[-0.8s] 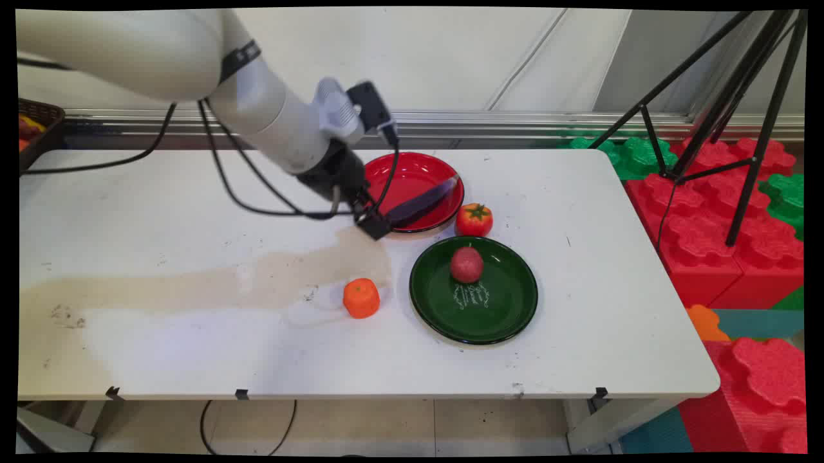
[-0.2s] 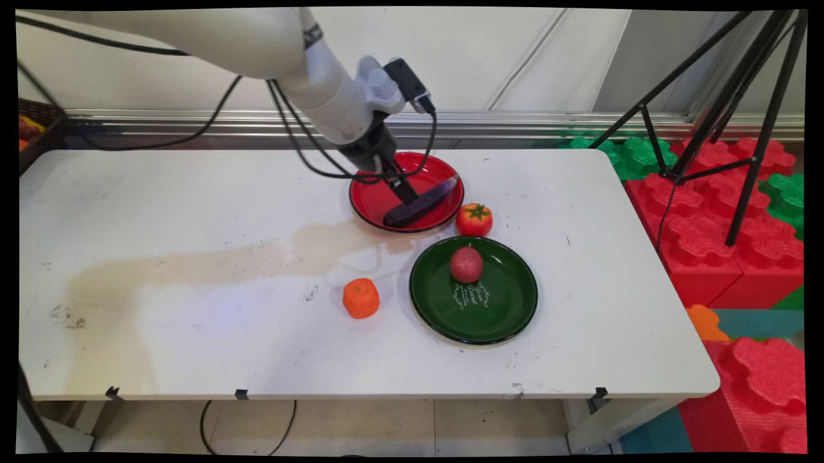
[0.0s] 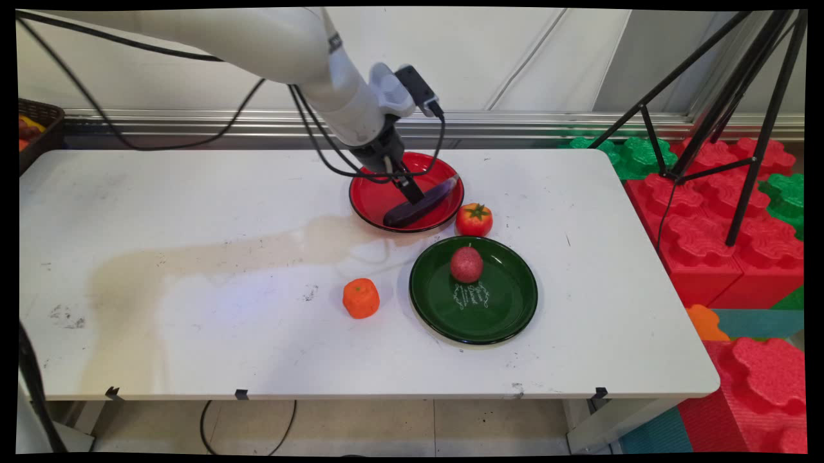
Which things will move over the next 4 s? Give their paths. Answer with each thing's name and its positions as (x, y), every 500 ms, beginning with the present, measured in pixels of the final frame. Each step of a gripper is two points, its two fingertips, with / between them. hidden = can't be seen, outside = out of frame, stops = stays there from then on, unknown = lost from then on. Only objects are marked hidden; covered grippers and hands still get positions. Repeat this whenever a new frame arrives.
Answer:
purple eggplant: (420, 203) (420, 203) (420, 203) (415, 200) (397, 174) (354, 166) (338, 194) (323, 225) (310, 251)
robot gripper: (418, 202)/(408, 192) (427, 208)/(415, 194) (434, 212)/(421, 197) (428, 203)/(417, 190) (412, 174)/(400, 162) (366, 168)/(355, 156) (348, 198)/(337, 185) (332, 230)/(321, 216) (318, 258)/(308, 243)

